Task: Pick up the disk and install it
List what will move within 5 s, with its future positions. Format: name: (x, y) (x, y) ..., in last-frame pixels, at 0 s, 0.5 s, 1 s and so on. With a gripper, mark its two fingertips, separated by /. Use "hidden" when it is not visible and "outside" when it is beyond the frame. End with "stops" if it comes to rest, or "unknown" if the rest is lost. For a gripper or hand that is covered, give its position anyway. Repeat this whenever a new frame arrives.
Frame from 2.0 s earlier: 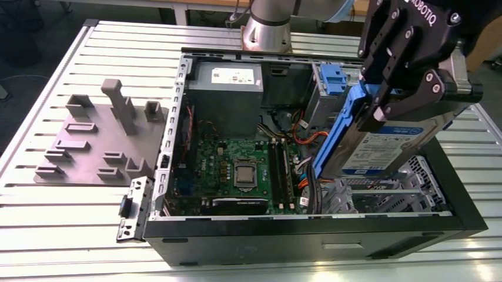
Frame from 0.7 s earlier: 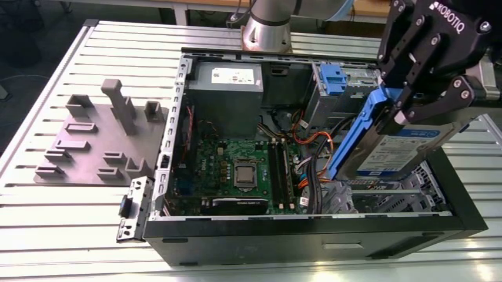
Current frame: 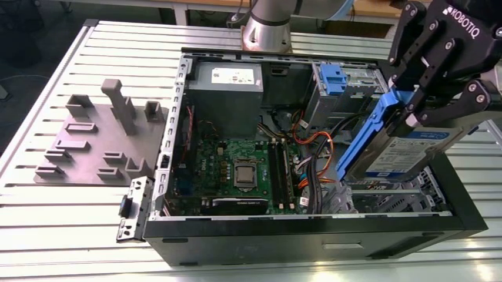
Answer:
hard disk in blue caddy: (409, 137) (412, 139) (415, 140) (416, 141) (417, 143) (416, 145) (414, 147) (412, 149) (411, 151) (409, 153) (407, 156)
gripper: (387, 111)/(396, 130) (393, 113)/(402, 132) (396, 114)/(405, 133) (399, 116)/(408, 135) (400, 117)/(409, 136) (399, 119)/(408, 138) (397, 122)/(406, 140) (396, 124)/(404, 142) (394, 126)/(403, 145) (392, 129)/(400, 147) (390, 131)/(398, 149)

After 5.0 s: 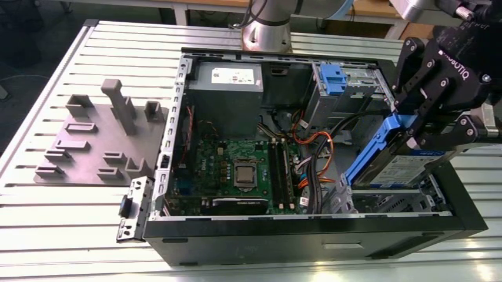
hard disk in blue caddy: (407, 156) (406, 157) (406, 157) (402, 161) (392, 171) (382, 182) (371, 192) stops
gripper: (390, 131)/(398, 149) (390, 132)/(398, 150) (390, 132)/(398, 150) (389, 132)/(398, 150) (389, 129)/(399, 153) (385, 134)/(395, 157) (382, 138)/(391, 161) (380, 148)/(385, 159) (379, 157)/(379, 157) stops

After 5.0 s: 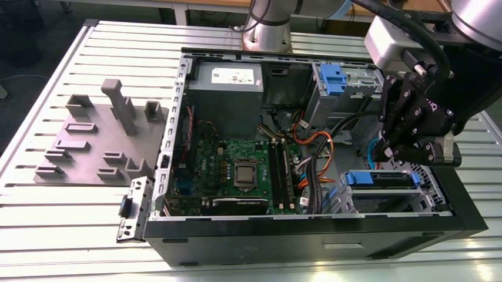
gripper: (379, 157)/(379, 158) (378, 158)/(378, 159) (377, 161)/(377, 162) (375, 165)/(375, 165) (374, 168)/(374, 169) (375, 169)/(375, 170) (374, 171)/(374, 171) (373, 172)/(373, 173) (373, 172)/(373, 173) (373, 172)/(373, 173) (378, 172)/(378, 173)

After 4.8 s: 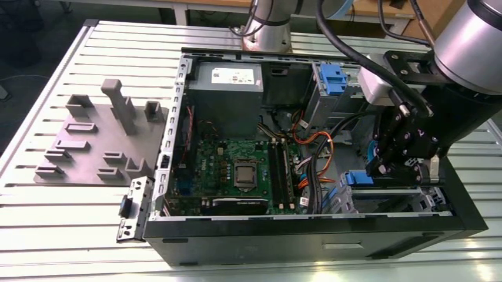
gripper: (375, 172)/(375, 173) (382, 172)/(383, 173) (384, 172)/(385, 172) (386, 169)/(386, 170) (390, 167)/(390, 168) (395, 165)/(395, 166) (398, 163)/(399, 164) (400, 161)/(401, 161) stops

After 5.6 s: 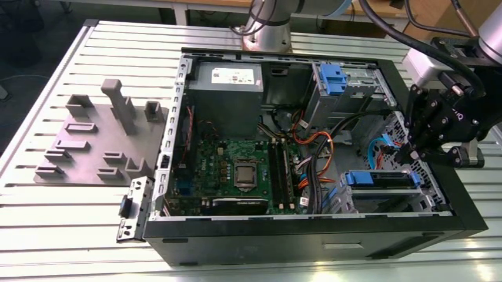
gripper: (404, 159)/(404, 160) (403, 155)/(403, 155) (406, 153)/(406, 154) (407, 153)/(407, 154) (407, 152)/(407, 153) (406, 150)/(406, 150) (406, 150)/(406, 150) (405, 147)/(407, 151) (403, 141)/(407, 149) stops

